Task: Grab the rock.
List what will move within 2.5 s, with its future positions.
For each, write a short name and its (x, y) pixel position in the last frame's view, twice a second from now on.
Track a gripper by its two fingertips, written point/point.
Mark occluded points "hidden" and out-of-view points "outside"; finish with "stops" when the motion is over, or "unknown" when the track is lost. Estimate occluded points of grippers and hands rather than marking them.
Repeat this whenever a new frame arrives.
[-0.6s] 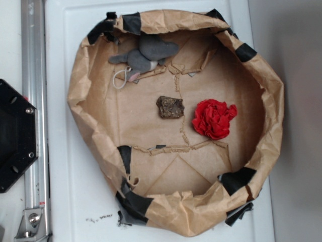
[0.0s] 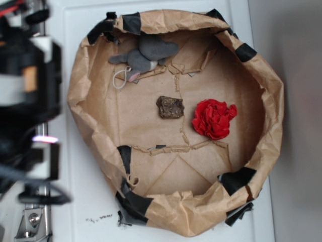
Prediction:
robot gripper: (46, 54)/(46, 151) (156, 63)/(155, 124) (165, 72)/(163, 128) (170, 88)/(166, 126) (171, 102)/(167, 132) (172, 112)/(168, 138)

